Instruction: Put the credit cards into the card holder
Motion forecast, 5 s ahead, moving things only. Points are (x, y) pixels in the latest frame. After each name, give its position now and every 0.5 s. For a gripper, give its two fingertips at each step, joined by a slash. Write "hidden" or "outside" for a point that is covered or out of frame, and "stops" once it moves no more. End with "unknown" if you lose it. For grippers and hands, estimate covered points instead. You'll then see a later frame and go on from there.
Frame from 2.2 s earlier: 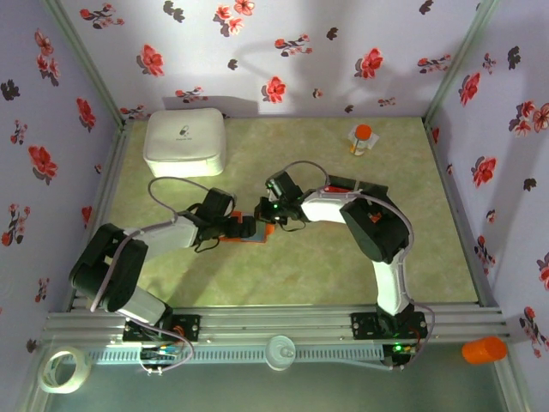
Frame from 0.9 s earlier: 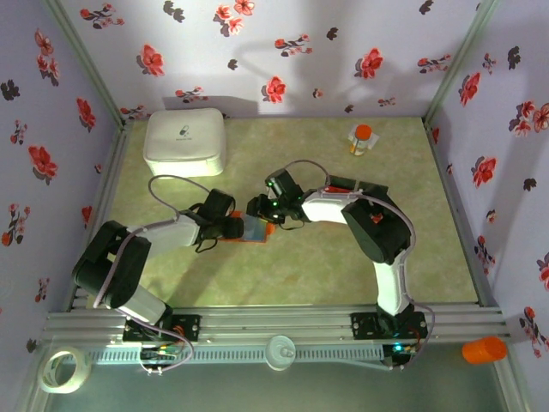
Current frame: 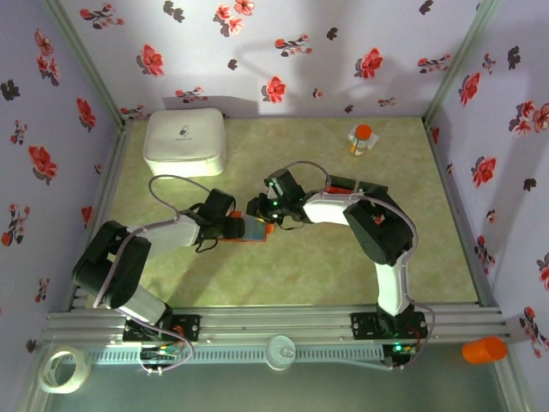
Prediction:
orange card holder: (244, 226) (243, 227) (243, 227) (245, 226) (247, 226) (253, 226) stops
robot's left gripper: (225, 228)/(240, 228) (215, 221)/(242, 218) (195, 212)/(222, 203) (193, 217)/(220, 206) (196, 226)/(223, 216) (202, 229)/(229, 220) (209, 233)/(236, 226) stops
robot's right gripper: (248, 212)/(253, 215) (241, 210)/(250, 215) (224, 207)/(235, 213) (225, 212)/(234, 218) (229, 210)/(239, 216) (237, 213)/(246, 219) (237, 211)/(246, 218) (239, 207)/(247, 214) (246, 213)/(248, 214) (247, 219)/(247, 219) (247, 219)/(248, 219)

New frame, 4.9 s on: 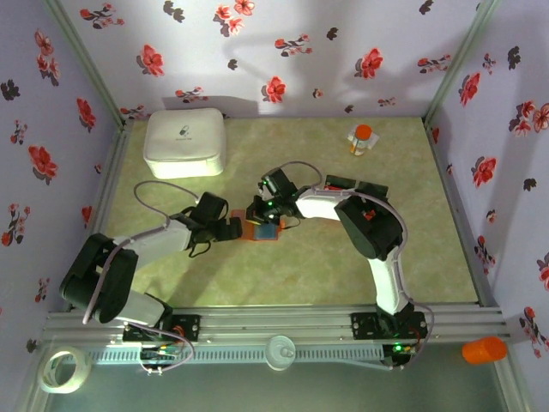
robot's right gripper: (247, 219)/(248, 219) (247, 212)/(253, 214) (292, 203)/(306, 199) (324, 210)/(337, 202) (331, 210)/(343, 203) (337, 213)/(343, 209) (337, 211)/(342, 207) (335, 210)/(343, 205) (334, 211)/(343, 205) (337, 206)/(340, 205) (337, 203)/(337, 202)

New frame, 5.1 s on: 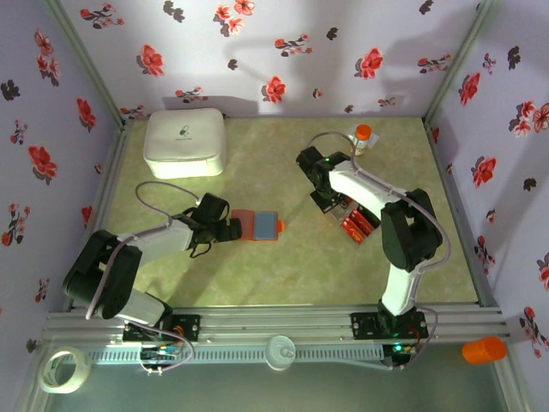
black credit card: (332, 200) (317, 191) (276, 205) (259, 208) (257, 210) (257, 214) (258, 217) (256, 220) (254, 223) stops
robot's right gripper: (336, 201)/(337, 201) (318, 189)/(319, 189) (278, 210)/(279, 210) (263, 213)/(264, 213) (260, 215)/(261, 215) (261, 218)/(262, 218) (263, 221)/(263, 221) (261, 225)/(262, 225) (259, 227)/(260, 227) (259, 230)/(259, 230) (260, 232)/(260, 232)

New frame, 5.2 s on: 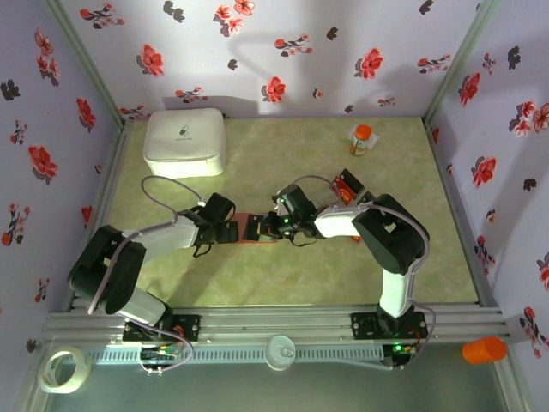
black credit card: (254, 227) (254, 227) (252, 227) (251, 227) (249, 227) (244, 227) stops
robot's right gripper: (260, 232)/(261, 232) (261, 233)/(261, 233) (258, 232)/(258, 232) (262, 225)/(269, 227) (257, 219)/(258, 219) (250, 224)/(250, 224) (248, 225)/(248, 226) (249, 223)/(249, 223) (249, 229)/(249, 229) (244, 232)/(245, 232) (254, 224)/(254, 224)

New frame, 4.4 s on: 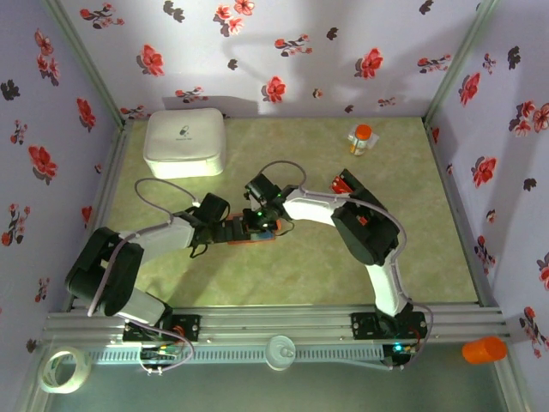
robot's left gripper: (197, 234)/(226, 231) (197, 234)/(226, 231) (197, 234)/(226, 231) (197, 234)/(226, 231) (197, 234)/(226, 231) (193, 224)/(222, 218) (194, 224)/(224, 219) (202, 219)/(231, 213) (218, 219)/(247, 213) (222, 224)/(251, 218) (224, 226)/(252, 221)
robot's right gripper: (245, 232)/(246, 232) (249, 230)/(249, 230) (255, 222)/(255, 222) (251, 224)/(251, 224) (248, 227)/(248, 227) (247, 227)/(247, 227) (244, 225)/(249, 225) (260, 208)/(267, 208) (266, 210)/(268, 210) (267, 214)/(268, 214) (261, 218)/(262, 218)

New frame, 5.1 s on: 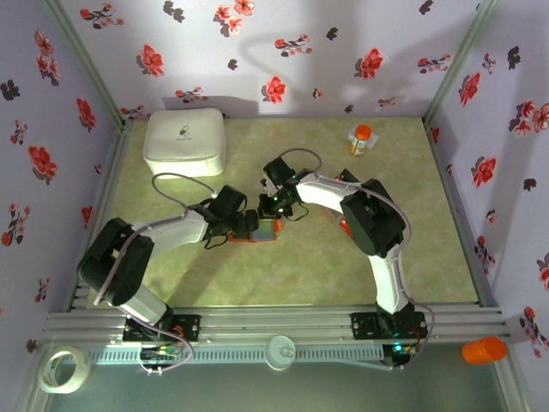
robot's left gripper: (224, 226)/(252, 221) (224, 226)/(252, 221) (225, 226)/(253, 222) (225, 228)/(254, 224) (226, 228)/(249, 225) (226, 228)/(249, 225) (226, 228)/(248, 225) (226, 227)/(251, 225) (214, 220)/(242, 215) (199, 224)/(226, 215) (195, 223)/(222, 212)
robot's right gripper: (262, 218)/(262, 218) (265, 213)/(266, 213) (263, 216)/(263, 216) (259, 216)/(260, 216) (258, 216)/(259, 216) (259, 217)/(268, 218) (255, 215)/(264, 217) (252, 213)/(259, 215) (241, 208)/(251, 211) (225, 208)/(235, 211) (227, 216)/(237, 220)

